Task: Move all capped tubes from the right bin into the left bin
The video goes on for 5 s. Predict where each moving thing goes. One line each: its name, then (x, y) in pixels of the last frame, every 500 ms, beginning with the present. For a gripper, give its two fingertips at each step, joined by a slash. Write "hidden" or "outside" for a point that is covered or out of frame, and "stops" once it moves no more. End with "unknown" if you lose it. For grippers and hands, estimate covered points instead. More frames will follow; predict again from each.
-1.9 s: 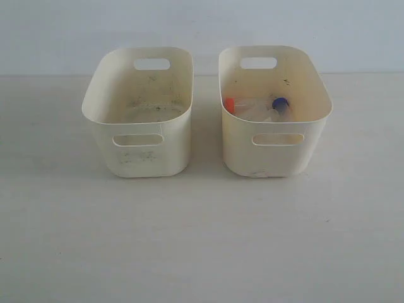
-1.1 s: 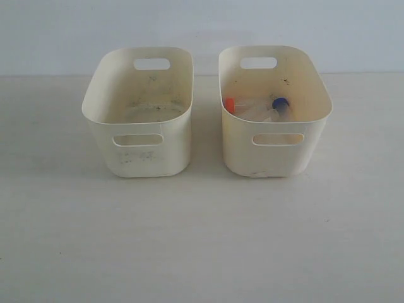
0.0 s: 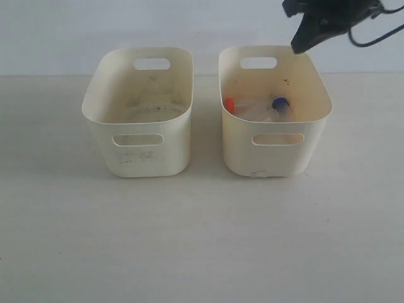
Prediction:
cream bin with checkered mark: (275, 112) (275, 112) (275, 112) (275, 112) (273, 112) (265, 112) (265, 112) (266, 112) (268, 112) (270, 112) (273, 111)
orange-capped clear tube: (272, 128) (272, 128) (272, 128) (272, 128) (272, 128) (268, 129) (268, 129) (272, 129) (274, 129) (277, 128) (280, 128)
orange-capped clear tube: (247, 105) (247, 105) (247, 105) (247, 105) (245, 106) (238, 107) stops
blue-capped clear tube: (284, 114) (284, 114) (284, 114) (284, 114) (284, 114) hidden (273, 114) (274, 113) (276, 113) (277, 113) hidden
robot's right gripper: (292, 42)/(292, 42) (266, 75)/(267, 75) (236, 95)/(253, 97) (242, 105)/(260, 108) (236, 105)/(254, 107) (227, 115)/(257, 118) (242, 117)/(242, 117) (242, 97)/(242, 97) (240, 110)/(267, 107) (237, 114)/(275, 110) (246, 123)/(281, 119)

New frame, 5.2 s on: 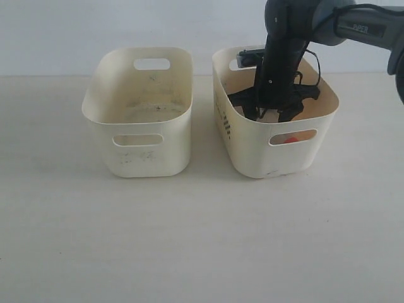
orange-capped clear tube: (282, 128) (282, 128) (282, 128) (282, 128) (282, 128) (283, 128) (281, 128) (277, 129) (275, 100) (226, 69) (174, 68)
robot's right gripper: (250, 132)/(280, 128) (251, 135)/(281, 130) (249, 128)/(279, 123) (249, 109)/(279, 103) (252, 108)/(281, 99) (240, 121)/(280, 107) (255, 139)/(293, 123) (263, 144)/(278, 139) (259, 109)/(275, 105) (230, 71)/(249, 72) (115, 38)/(136, 47)

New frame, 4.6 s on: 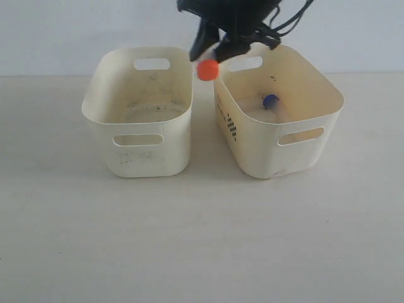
orange-capped clear tube: (210, 61) (161, 71) (135, 76) hidden hidden hidden hidden hidden hidden hidden hidden
robot's right gripper: (190, 56)/(208, 63) (110, 49)/(131, 57) (101, 71)/(150, 87) (185, 47)/(186, 47) (253, 60)/(253, 60) (262, 87)/(263, 87) (249, 99)/(281, 92) (248, 121)/(283, 116) (244, 125)/(279, 124) (244, 122)/(279, 124) (262, 128)/(268, 128)

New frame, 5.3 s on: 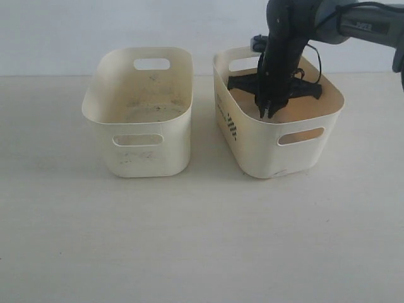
blue-capped clear tube: (259, 121) (259, 121) (259, 121) (259, 121) (258, 121) (259, 121) (259, 121) (248, 104) (223, 66) (203, 44) hidden
robot's right gripper: (262, 117)/(268, 117) (261, 103)/(267, 105) (259, 106)/(265, 108) (237, 97)/(282, 117) (232, 96)/(277, 115) (242, 106)/(272, 117) (248, 120)/(276, 130) (257, 94)/(272, 99) (260, 35)/(279, 37) (178, 26)/(195, 35) (132, 42)/(151, 49)

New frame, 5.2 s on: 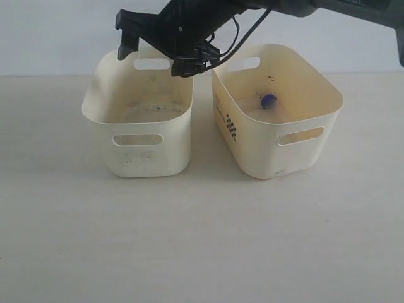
robot's right gripper: (117, 53)/(168, 70) (170, 35)/(170, 35) (250, 57)/(250, 57) (249, 89)/(249, 89) (267, 88)/(267, 88) (257, 103)/(255, 91) (252, 113)/(245, 89) (253, 110)/(247, 87) (248, 117)/(243, 95) (253, 117)/(247, 95) (254, 109)/(254, 108)

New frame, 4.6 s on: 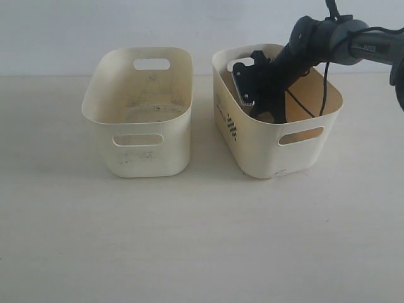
orange-capped clear tube: hidden hidden (241, 105) (241, 105) hidden hidden (246, 112) (255, 76) (252, 32) (179, 32) (118, 66)
robot's right gripper: (255, 116)/(249, 97) (256, 116)/(256, 116) (256, 119)/(247, 95) (255, 116)/(246, 89) (254, 118)/(246, 92) (251, 111)/(249, 98) (252, 109)/(250, 96) (260, 84)/(261, 71) (263, 38)/(273, 28) (136, 11)/(153, 10) (108, 68)/(128, 71)

